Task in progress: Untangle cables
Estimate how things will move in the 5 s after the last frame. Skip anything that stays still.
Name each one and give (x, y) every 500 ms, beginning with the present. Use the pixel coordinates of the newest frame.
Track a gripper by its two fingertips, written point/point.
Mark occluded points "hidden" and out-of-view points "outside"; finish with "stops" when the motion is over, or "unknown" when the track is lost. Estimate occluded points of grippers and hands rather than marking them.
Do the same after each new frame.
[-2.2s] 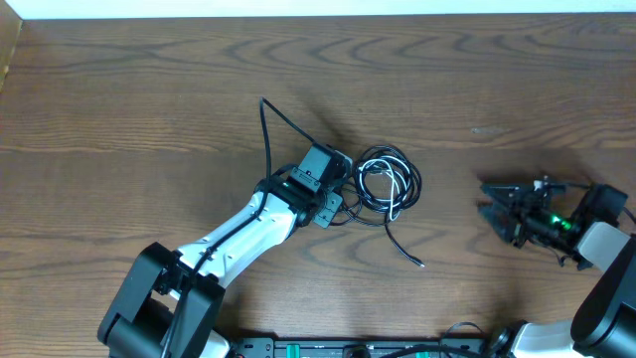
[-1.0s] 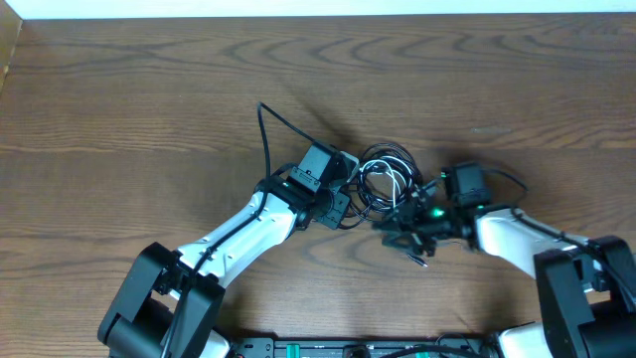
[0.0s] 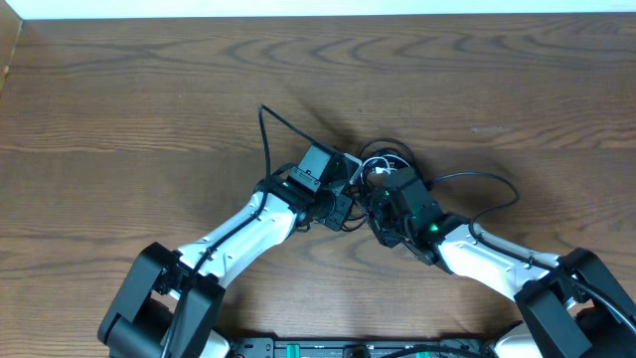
white cable: (381, 175) (384, 173) (383, 175) (383, 176) (384, 179) (385, 179) (347, 189) (310, 200) (311, 192) (323, 183) (340, 185)
black cable bundle: (383, 183) (386, 182) (382, 181) (379, 180) (381, 181) (379, 181) (351, 187) (324, 193) (328, 190) (342, 186) (357, 183)
robot's left gripper: (344, 205)/(345, 206) (344, 205)/(345, 206) (327, 195)/(329, 196) (311, 189)/(313, 189) (311, 189)/(313, 189) (306, 189)/(307, 189) (299, 134)/(301, 135) (297, 136)/(299, 137) (324, 126)/(326, 126) (388, 98)/(390, 99) (405, 76)/(407, 77)
robot's right gripper: (363, 200)/(370, 218) (369, 212)/(369, 212) (361, 201)/(361, 201) (385, 178)/(385, 178) (430, 191)/(430, 191) (432, 192)/(432, 192) (433, 177)/(444, 186) (416, 179)/(447, 190) (403, 197)/(432, 191) (385, 200)/(412, 181) (377, 193)/(400, 170)

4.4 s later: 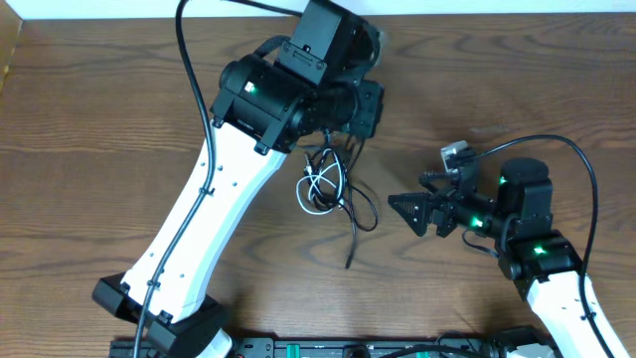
white cable: (320, 183) (337, 185) (345, 188) (334, 187) (348, 180) (356, 176) stops
black cable bundle: (339, 187) (354, 184) (363, 182) (356, 181) (372, 176) (382, 172) stops
robot's left gripper: (377, 104)/(379, 105) (406, 77)/(408, 78) (370, 90)/(372, 90) (347, 87)/(349, 87) (367, 108)/(418, 125) (341, 163)/(370, 177) (351, 176)/(373, 186) (357, 187)/(358, 188) (353, 142)/(375, 157) (350, 159)/(378, 178) (357, 166)/(383, 183)
robot's right gripper: (390, 198)/(417, 180) (376, 196)/(400, 171) (402, 173)/(441, 172) (393, 188)/(430, 192) (409, 192)/(446, 201) (415, 192)/(454, 203) (415, 190)/(453, 204) (416, 189)/(453, 206) (417, 188)/(454, 205) (438, 181)/(438, 181) (417, 167)/(432, 174)

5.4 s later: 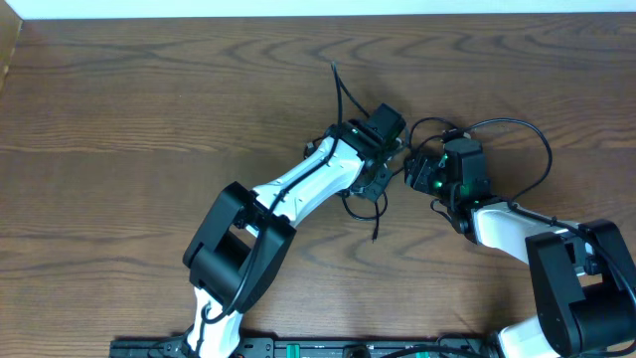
white cable: (358, 176) (358, 176) (358, 176) (358, 176) (360, 176) (357, 175) (350, 178) (346, 139) (310, 131) (294, 146) (301, 137)
black cable bundle: (381, 171) (381, 171) (381, 171) (381, 171) (380, 171) (378, 173) (378, 176) (366, 183) (334, 202) (314, 204) (308, 201)
robot's left gripper: (364, 185)/(366, 186) (365, 164)/(372, 169) (351, 165)/(376, 181) (355, 171)/(374, 184) (354, 172)/(355, 173) (354, 155)/(356, 156) (346, 125)/(348, 126) (321, 89)/(323, 90) (289, 62)/(292, 63) (290, 51)/(293, 51) (305, 48)/(308, 49)
robot's right gripper: (407, 161)/(429, 169) (404, 160)/(429, 169) (403, 159)/(429, 169) (402, 159)/(429, 169) (400, 158)/(429, 169) (399, 158)/(429, 169) (399, 157)/(429, 169) (399, 157)/(429, 169) (398, 157)/(430, 169) (361, 175)/(377, 160) (334, 218)/(336, 190)

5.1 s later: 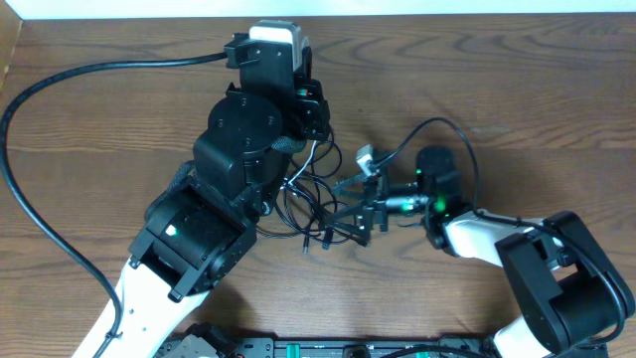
white cable: (303, 134) (305, 131) (308, 110) (313, 65) (211, 61) (233, 113) (268, 150) (282, 171) (289, 193) (286, 199) (286, 199)
black cable bundle: (308, 200) (308, 199) (317, 189) (333, 183) (349, 180) (355, 178) (359, 176) (381, 169) (415, 159) stops
robot's left gripper: (306, 48)/(308, 48) (306, 44)/(308, 44) (304, 29)/(307, 29) outside outside (182, 29)/(185, 28) (226, 55)/(229, 55) (265, 97)/(267, 97) (284, 146)/(286, 146) (261, 175)/(300, 177) (248, 153)/(291, 154)
robot's right gripper: (327, 220)/(332, 193) (294, 224)/(311, 192) (293, 218)/(300, 209) (312, 204)/(312, 204) (352, 189)/(352, 189) (381, 181)/(381, 181) (382, 181)/(382, 181) (415, 173)/(415, 173) (443, 171)/(443, 171) stops

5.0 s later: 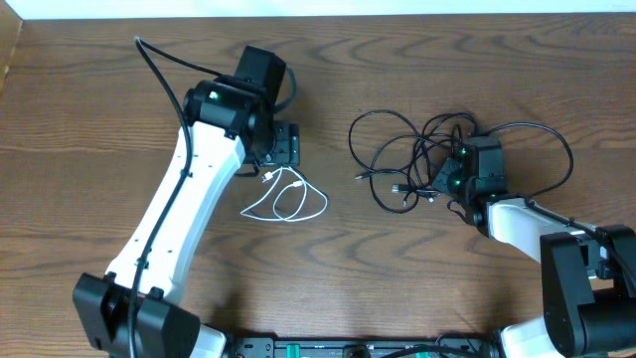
white cable: (286, 199) (286, 199) (286, 199) (288, 200) (292, 209) (293, 218) (294, 221) (298, 220) (286, 204) (263, 180) (240, 157)
black cable bundle: (415, 159) (415, 159) (415, 159) (415, 159) (415, 159) (415, 159) (415, 159) (416, 160) (403, 164) (380, 170) (357, 177)
robot's left gripper: (248, 153)/(291, 154) (274, 192)/(312, 199) (281, 204)/(317, 217) (295, 187)/(331, 199) (286, 178)/(324, 183) (288, 183)/(325, 185) (293, 195)/(320, 197) (300, 196)/(313, 197) (304, 199)/(305, 199) (272, 163)/(274, 163) (236, 101)/(238, 101)
robot's right gripper: (443, 171)/(443, 171) (443, 171)/(443, 171) (443, 171)/(444, 172) (442, 171)/(444, 172) (442, 171)/(444, 172) (442, 171)/(444, 172) (442, 171)/(444, 172) (442, 171)/(443, 172) (436, 172)/(436, 172) (386, 181)/(386, 181) (350, 179)/(358, 177)

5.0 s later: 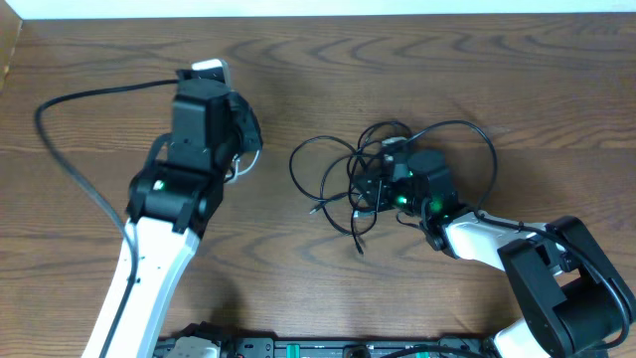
white cable: (240, 157) (285, 132) (328, 131) (282, 110) (214, 141) (197, 151) (197, 151) hidden (197, 151) stops
robot's left gripper: (236, 101)/(238, 101) (286, 86)/(288, 86) (344, 109)/(345, 109) (275, 81)/(277, 81) (188, 113)/(190, 113) (159, 132)/(196, 118) (168, 111)/(211, 96) (246, 160)/(290, 149) (290, 178)/(327, 175) (331, 203)/(333, 203) (338, 203)/(371, 211)
robot's right gripper: (350, 179)/(358, 177) (355, 182)/(379, 175) (399, 169)/(418, 177) (403, 171)/(427, 178) (413, 172)/(442, 183) (414, 172)/(444, 183) stops

